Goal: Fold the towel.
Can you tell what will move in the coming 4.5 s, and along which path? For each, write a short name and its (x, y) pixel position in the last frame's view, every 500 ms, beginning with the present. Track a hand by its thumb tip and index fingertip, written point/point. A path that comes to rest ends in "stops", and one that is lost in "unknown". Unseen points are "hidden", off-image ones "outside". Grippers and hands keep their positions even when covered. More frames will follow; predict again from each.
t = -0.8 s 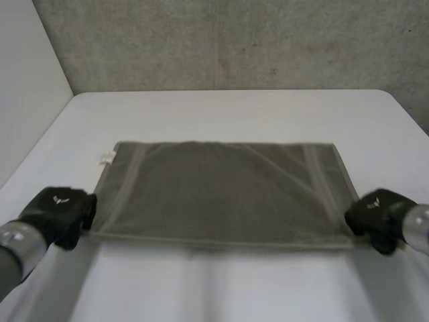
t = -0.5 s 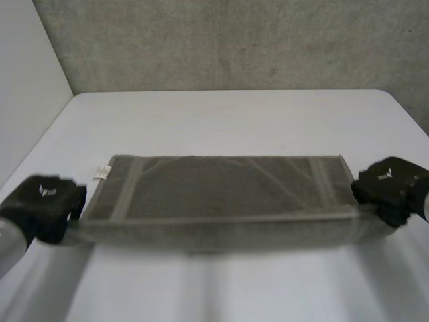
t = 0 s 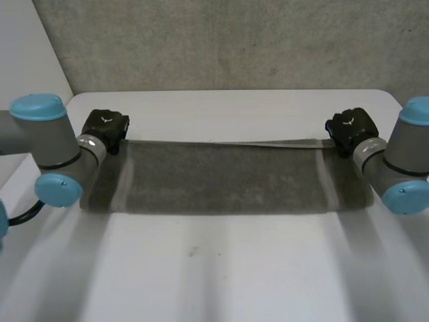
gray towel: (225, 178) (229, 182) (252, 185) (275, 188) (286, 190) (250, 192) (250, 192) (236, 191) (225, 193) (221, 197)
left hand: (119, 147)/(125, 135) (119, 168)/(135, 117) (118, 174)/(130, 117) (117, 179)/(126, 117) (120, 174)/(127, 105) (139, 124)/(148, 46) (165, 158)/(174, 87) (170, 164)/(175, 96) (165, 159)/(167, 89) (163, 158)/(165, 89)
right hand: (337, 147)/(330, 134) (351, 157)/(331, 104) (378, 149)/(364, 109) (405, 140)/(396, 114) (388, 147)/(380, 129) (193, 216)/(168, 182) (284, 213)/(270, 191) (260, 193)/(246, 175) (232, 193)/(209, 152) (244, 205)/(214, 142)

